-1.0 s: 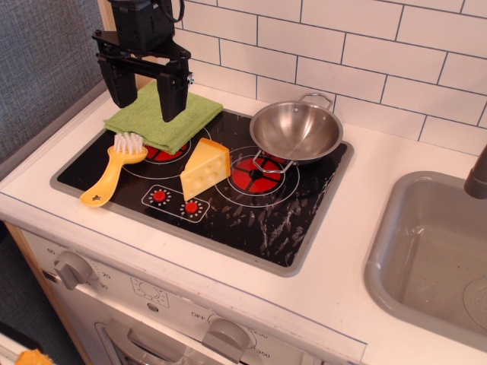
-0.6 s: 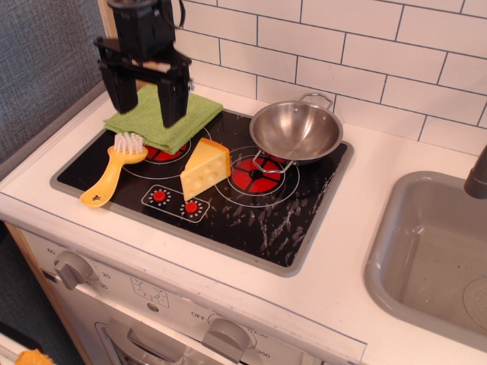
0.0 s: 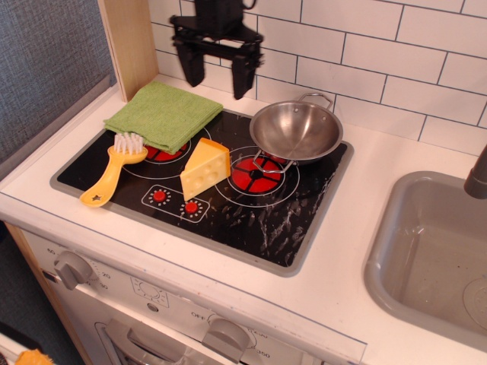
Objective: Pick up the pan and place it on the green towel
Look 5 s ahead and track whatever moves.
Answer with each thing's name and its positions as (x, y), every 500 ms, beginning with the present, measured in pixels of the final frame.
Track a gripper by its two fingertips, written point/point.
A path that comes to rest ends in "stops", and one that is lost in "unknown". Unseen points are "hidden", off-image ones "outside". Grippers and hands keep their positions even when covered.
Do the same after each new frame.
silver metal pan: (296, 133) (296, 133) (296, 133) (306, 136) (315, 137) (287, 101) (193, 83) (178, 90) (165, 103) (160, 105) (151, 106)
black robot gripper: (195, 84)/(240, 97) (228, 103)/(273, 117) (247, 134)/(292, 148) (258, 136)/(281, 143) (271, 128)/(280, 132) (241, 94)/(250, 97) (148, 80)/(157, 83) (135, 87)/(144, 90) (124, 100)/(133, 103) (115, 96)/(140, 101) (109, 75)/(153, 87)

